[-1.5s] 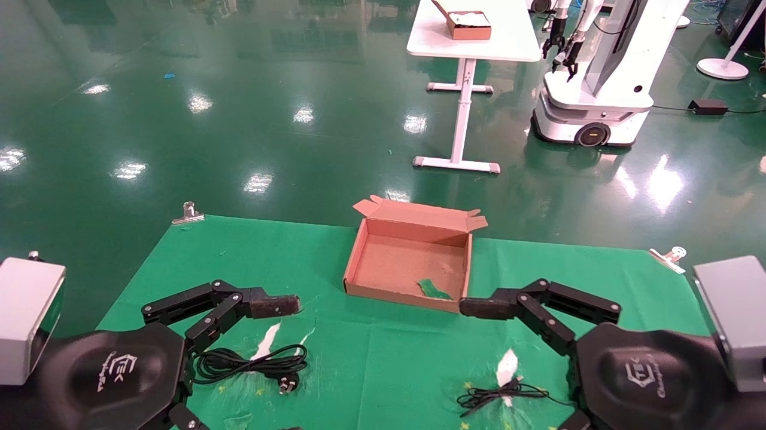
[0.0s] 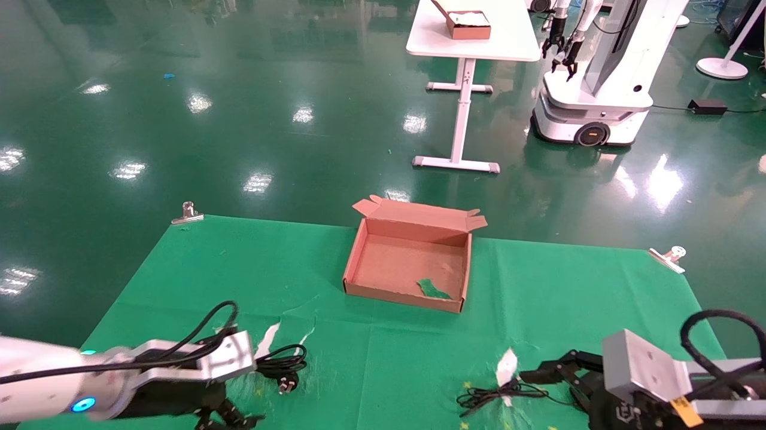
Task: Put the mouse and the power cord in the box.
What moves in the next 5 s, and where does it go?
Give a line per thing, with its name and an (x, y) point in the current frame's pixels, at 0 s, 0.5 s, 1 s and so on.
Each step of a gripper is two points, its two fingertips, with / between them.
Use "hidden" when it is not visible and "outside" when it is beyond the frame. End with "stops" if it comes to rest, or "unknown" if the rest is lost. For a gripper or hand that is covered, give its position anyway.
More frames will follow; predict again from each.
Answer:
robot's left gripper: (266, 412)/(261, 360) (260, 381)/(255, 335) (249, 378)/(244, 333) (248, 375)/(243, 330) (248, 375)/(243, 330) (248, 375)/(243, 330) (248, 375)/(243, 330) (249, 373)/(243, 331) (250, 368)/(246, 337) (250, 358)/(249, 346) (250, 354)/(250, 349)
robot's right gripper: outside/(522, 378) outside/(517, 383) outside/(515, 385) outside/(518, 396) outside/(524, 383) (503, 412)/(494, 361) (506, 408)/(496, 360) (506, 407)/(497, 360) (503, 403)/(496, 366) (499, 394)/(495, 377) (497, 388)/(496, 383)

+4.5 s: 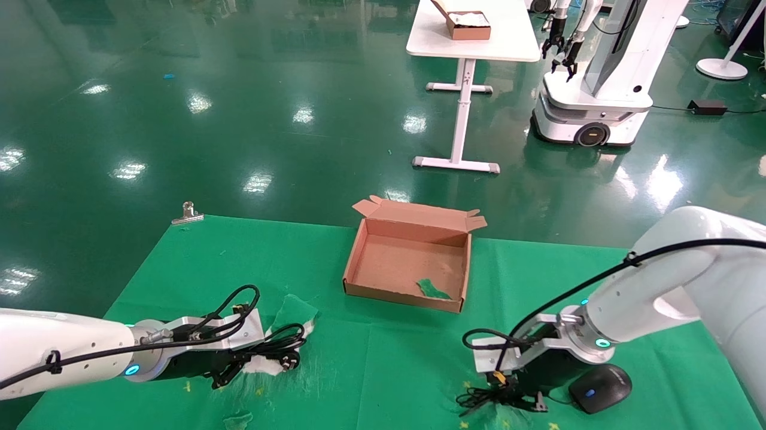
black coiled power cord: (253, 352) (253, 352) (279, 331) (322, 297) (366, 263) (400, 250) (415, 258) (409, 278) stops
black wired mouse: (601, 389) (601, 389) (595, 379) (586, 363) (576, 346) (569, 327) (556, 303) (532, 274) (485, 277) (401, 261) (410, 277)
robot's left gripper: (250, 358)/(249, 346) (250, 354)/(250, 349) (250, 354)/(250, 349) (256, 342)/(255, 337) (318, 283)/(317, 278) (405, 246)/(404, 242) (408, 251)/(408, 246) (365, 224)/(362, 213) (235, 196)/(219, 172) (222, 201)/(198, 167) (221, 202)/(196, 166)
robot's right gripper: (499, 394)/(495, 377) (497, 388)/(496, 383) (497, 387)/(496, 383) (495, 371)/(494, 368) (505, 301)/(505, 298) (537, 259)/(537, 256) (544, 250)/(543, 246) (521, 223)/(521, 219) (446, 204)/(445, 200) (386, 211)/(385, 208) (412, 222)/(412, 218)

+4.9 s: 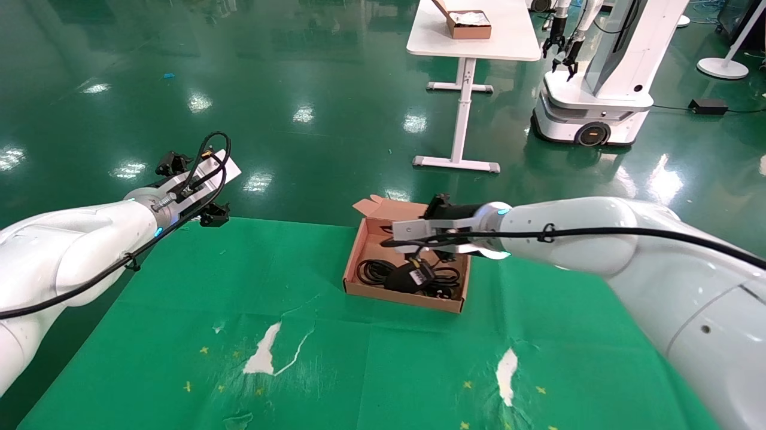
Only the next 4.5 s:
robot's left gripper: (221, 202)/(196, 166) (221, 202)/(196, 166) (222, 202)/(196, 166) (226, 219)/(200, 185) (261, 283)/(233, 256) (304, 313)/(276, 285) (323, 329)/(301, 285) (292, 418)/(290, 316) outside/(284, 329) outside/(286, 323)
robot's right gripper: (408, 221)/(408, 218) (413, 224)/(413, 217) (407, 254)/(408, 231) (395, 296)/(407, 256) (398, 315)/(419, 264) (429, 348)/(446, 277) (466, 410)/(473, 308) stops

